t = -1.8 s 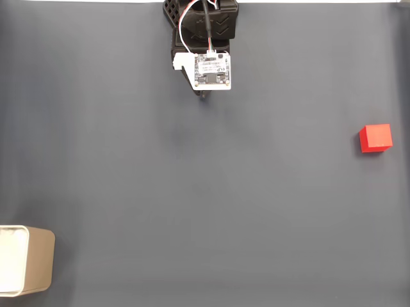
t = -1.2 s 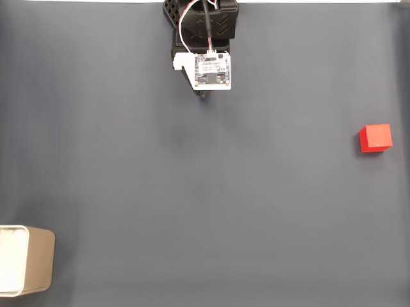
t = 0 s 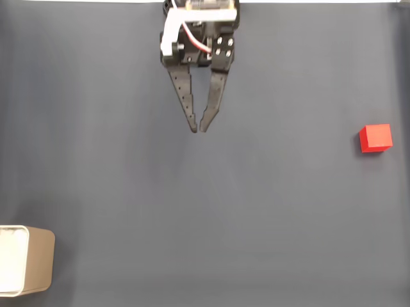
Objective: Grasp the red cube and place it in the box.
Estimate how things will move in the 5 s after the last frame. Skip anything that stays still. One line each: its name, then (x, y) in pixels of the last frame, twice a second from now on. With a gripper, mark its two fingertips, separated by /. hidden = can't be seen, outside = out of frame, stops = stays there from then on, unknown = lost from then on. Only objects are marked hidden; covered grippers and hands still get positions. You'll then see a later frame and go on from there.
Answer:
black robot gripper: (195, 132)/(203, 132) (200, 137)/(209, 137) (215, 141)/(225, 141) (264, 138)/(273, 135) (311, 114)/(320, 110) (346, 91)/(355, 84) (355, 86)/(369, 73) (357, 88)/(378, 63) (357, 95)/(383, 61) (364, 105)/(388, 69) (366, 116)/(389, 80)

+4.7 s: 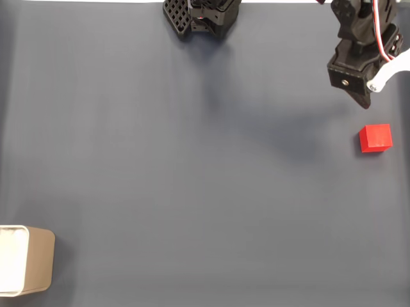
red cube: (375, 138) (375, 138) (375, 138) (375, 138) (377, 137) (378, 136) (380, 135) (380, 133) (378, 130) (376, 127) (375, 124)
black robot gripper: (366, 108)/(390, 72) (366, 121)/(389, 84) (365, 133)/(388, 97) (362, 139)/(385, 103) (363, 144)/(386, 108) (368, 148)/(390, 112) (372, 152)/(393, 115) (376, 152)/(396, 116) (380, 150)/(399, 114) (381, 146)/(399, 110) (376, 140)/(395, 105)

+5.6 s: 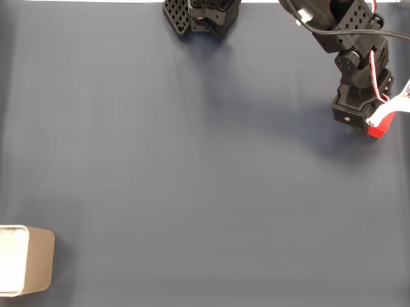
red cube: (377, 122) (377, 123) (375, 128) (373, 132) (361, 143) (333, 165) (298, 184) (250, 196) (200, 206) (150, 218) (98, 236)
black robot gripper: (364, 134)/(386, 100) (372, 135)/(389, 111) (368, 140)/(387, 115) (365, 145)/(384, 119) (350, 157)/(373, 131) (318, 178)/(346, 156) (280, 193)/(314, 179) (232, 202)/(269, 196) (182, 210)/(220, 211) (132, 220)/(171, 228) (82, 236)/(119, 250)

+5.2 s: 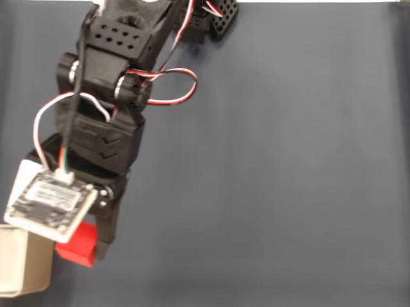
red cube: (78, 244) (45, 248) (17, 253) (3, 257) hidden hidden hidden (0, 257) (10, 265) stops
black robot gripper: (62, 243)/(99, 259) (30, 247)/(65, 266) (7, 252)/(34, 273) (0, 254)/(11, 276) (0, 251)/(0, 274) (0, 253)/(1, 275) (0, 252)/(5, 276) (0, 252)/(9, 277) (0, 252)/(57, 280) (0, 252)/(58, 281) (0, 252)/(53, 285)

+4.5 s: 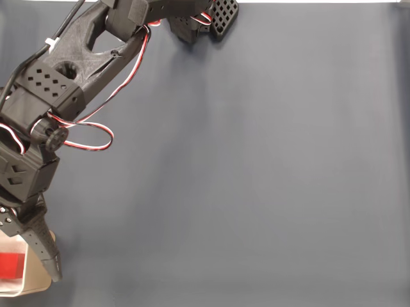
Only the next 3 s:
black robot gripper: (0, 252)/(58, 281) (0, 252)/(53, 285) (0, 265)/(2, 288) (109, 217)/(115, 228) (198, 168)/(207, 169) (200, 119)/(207, 120) (199, 98)/(204, 100)

